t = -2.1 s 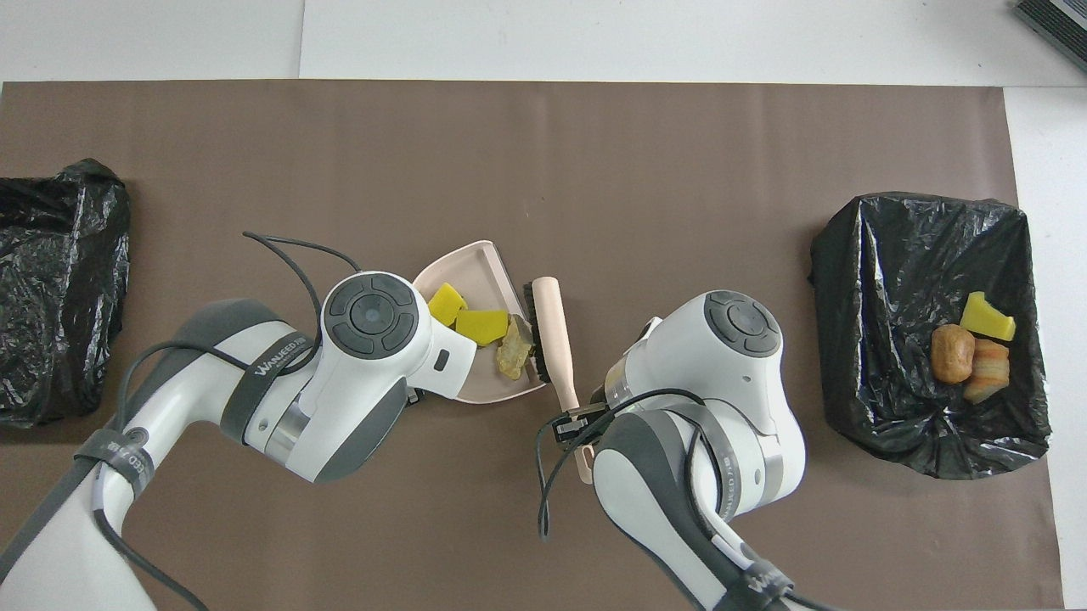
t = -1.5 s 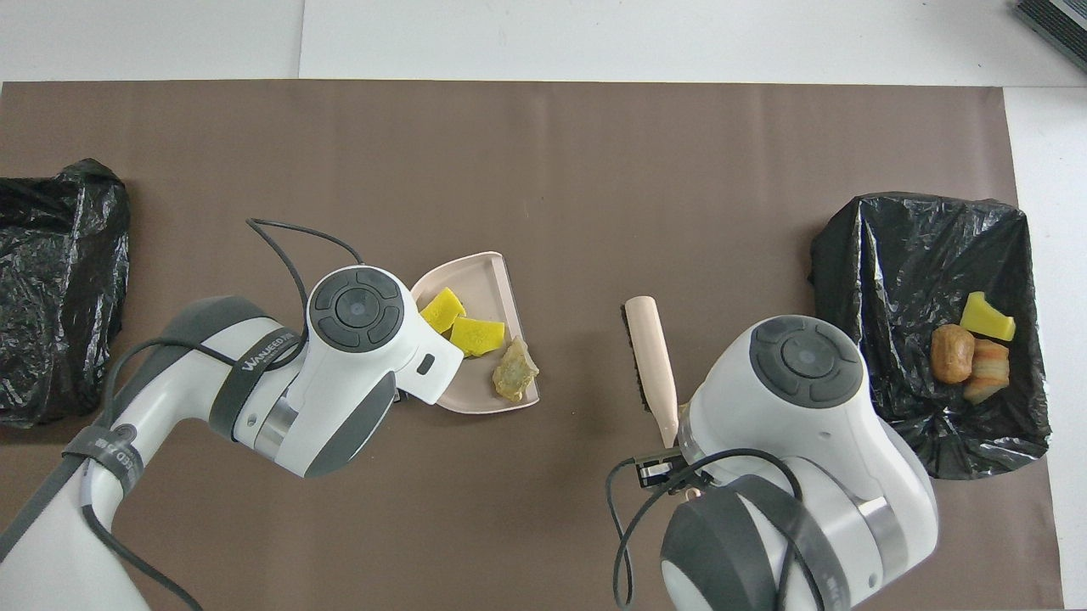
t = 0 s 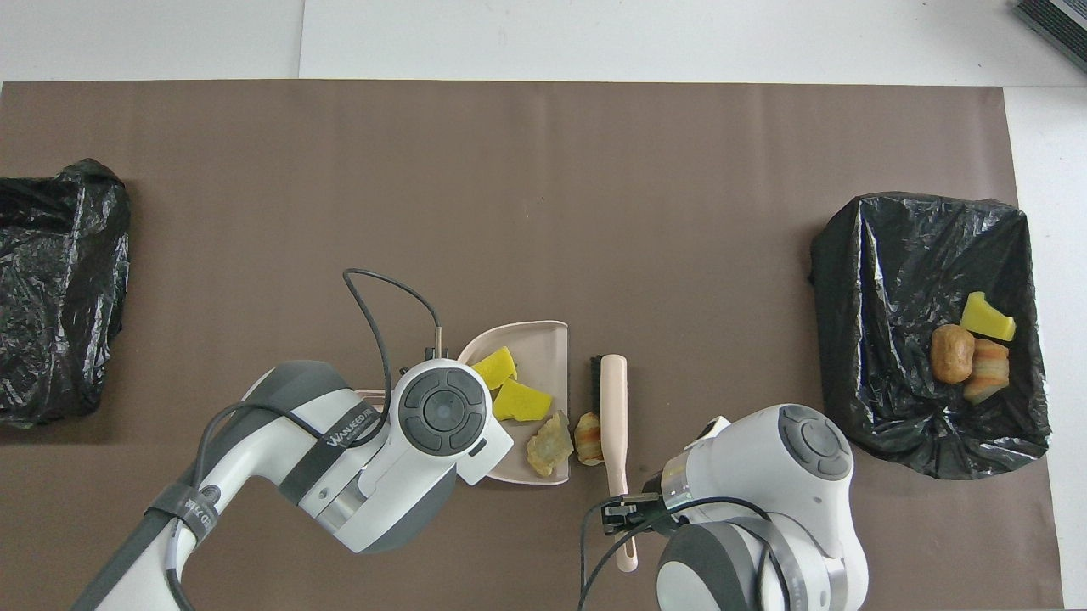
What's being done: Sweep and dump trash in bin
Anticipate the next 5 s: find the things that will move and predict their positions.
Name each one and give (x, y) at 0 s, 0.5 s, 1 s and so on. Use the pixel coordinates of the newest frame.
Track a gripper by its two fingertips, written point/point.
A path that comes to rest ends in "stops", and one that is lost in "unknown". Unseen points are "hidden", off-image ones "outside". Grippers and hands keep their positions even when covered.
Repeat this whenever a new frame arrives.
beige dustpan: (503, 402) (502, 401) (495, 399) (488, 411) (482, 428) (477, 428) (464, 414) (450, 399) (359, 372) (199, 345) (8, 309)
beige hand brush: (615, 448) (576, 434) (602, 440) (637, 483) (564, 480) (540, 477) (593, 475) (593, 472) (542, 484) (531, 488) (530, 487)
yellow-green sponge piece: (493, 368) (489, 368) (480, 366) (476, 376) (469, 390) (445, 397) (445, 373) (430, 362) (339, 336) (185, 304) (2, 263)
yellow sponge wedge: (521, 402) (517, 400) (507, 399) (504, 407) hidden hidden hidden (437, 402) (338, 383) (183, 356) (2, 316)
pale bread chunk: (549, 446) (530, 447) (522, 443) (516, 456) (513, 477) (501, 479) (486, 460) (470, 445) (383, 418) (222, 393) (27, 363)
striped croissant piece: (589, 438) (578, 448) (594, 439) (586, 434) (538, 417) (508, 416) (494, 401) (479, 387) (394, 360) (232, 331) (36, 295)
robot's left gripper: (430, 409)/(431, 387) (428, 409)/(429, 388) (418, 406)/(418, 384) (411, 421)/(412, 399) (406, 439)/(406, 417) (402, 439)/(402, 416) (387, 426)/(386, 404) (367, 412)/(367, 390) (277, 384)/(277, 360) (94, 362)/(95, 336) outside
robot's right gripper: (633, 526)/(616, 526) (573, 520)/(557, 518) (622, 526)/(603, 527) (660, 568)/(641, 569) (568, 564)/(550, 562) (547, 566)/(528, 566) (614, 568)/(593, 569) (602, 557)/(582, 556) (556, 567)/(536, 568) (546, 567)/(527, 567) (548, 565)/(525, 566)

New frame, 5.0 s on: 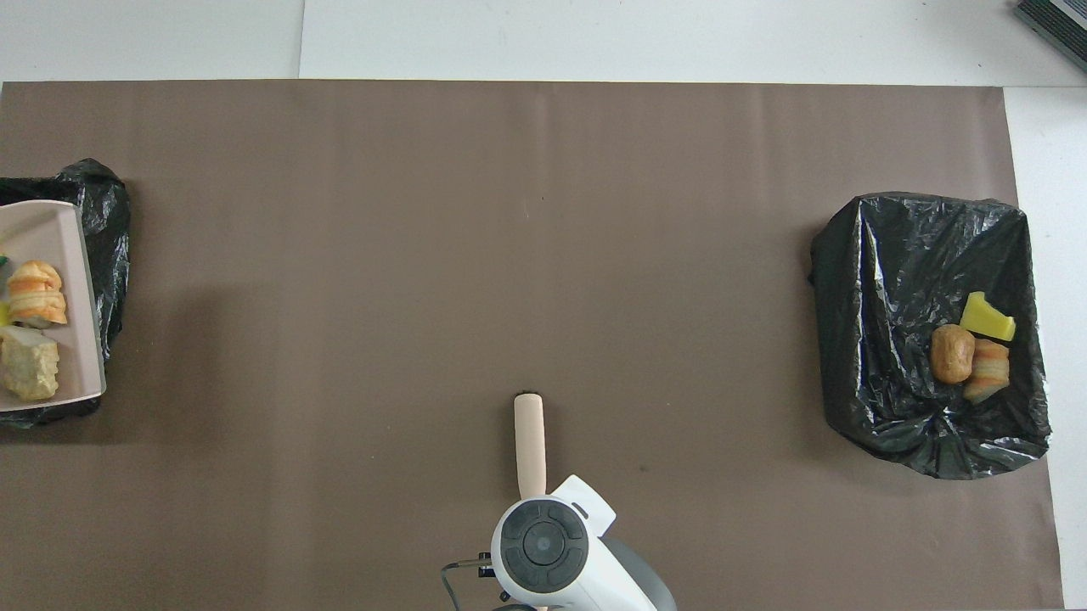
beige dustpan: (8, 309) (2, 289) hidden hidden hidden hidden hidden (46, 264) (210, 250) (338, 264) (433, 273)
yellow sponge wedge: (2, 316) hidden hidden hidden hidden (8, 214) (12, 210) (12, 210) hidden (12, 210) (12, 210)
pale bread chunk: (27, 363) hidden hidden hidden hidden (17, 278) (20, 278) (20, 278) hidden (20, 278) (20, 278)
striped croissant piece: (36, 295) hidden hidden hidden (10, 278) (3, 329) hidden hidden hidden hidden hidden
robot's left gripper: outside outside outside outside outside outside outside outside (118, 298)/(104, 275) (289, 328)/(270, 314) (402, 343)/(382, 334)
robot's right gripper: (548, 565)/(525, 566) (579, 502)/(511, 496) (702, 388)/(631, 374) (847, 319)/(769, 307) (1024, 302)/(931, 291) outside/(1010, 318) outside/(1004, 323) outside/(1008, 332) outside/(1031, 340) outside/(1041, 339) outside/(1024, 339)

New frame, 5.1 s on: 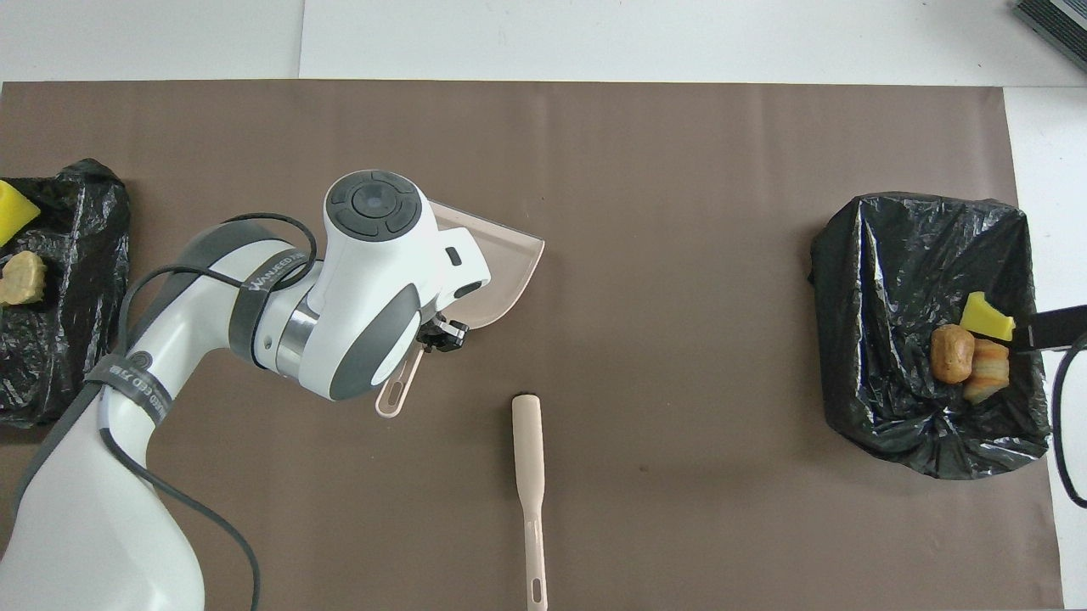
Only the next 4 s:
beige dustpan: (459, 275) (493, 245) (492, 234) stops
robot's left gripper: (427, 341)/(406, 334) (489, 302)/(468, 298) (487, 286)/(467, 283) (491, 278)/(432, 272) (371, 276)/(296, 273) (239, 323)/(139, 314) (178, 340)/(70, 328) (116, 326)/(5, 319) (116, 325)/(6, 313)

